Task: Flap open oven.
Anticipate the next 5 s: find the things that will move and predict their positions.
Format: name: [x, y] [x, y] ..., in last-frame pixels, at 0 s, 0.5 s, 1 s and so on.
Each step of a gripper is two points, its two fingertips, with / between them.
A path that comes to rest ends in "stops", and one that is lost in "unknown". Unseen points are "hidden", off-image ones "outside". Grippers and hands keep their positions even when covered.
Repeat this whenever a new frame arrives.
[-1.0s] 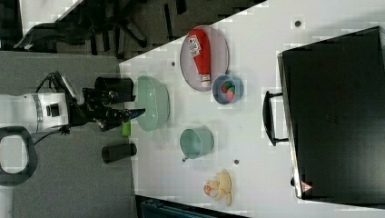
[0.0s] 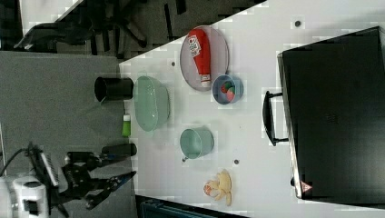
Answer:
blue oven door with black handle: [282, 117] [282, 117] [282, 117] [282, 117] [282, 117] [282, 117] [282, 117] [280, 117] [277, 117] [274, 117] [271, 116]
black two-finger robot gripper: [136, 172]/[131, 155] [155, 161]/[150, 151] [177, 151]/[171, 146] [225, 142]/[219, 138] [249, 135]/[243, 132] [267, 130]/[262, 127] [285, 124]/[280, 121] [280, 123]/[277, 120] [273, 121]/[271, 119] [265, 121]/[264, 119] [259, 123]/[257, 120]

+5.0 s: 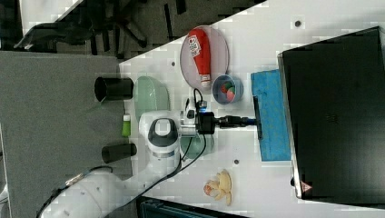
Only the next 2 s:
black two-finger robot gripper: [258, 123]/[257, 120] [260, 122]/[258, 120] [245, 121]/[243, 117] [194, 117]/[192, 113] [159, 115]/[156, 110]

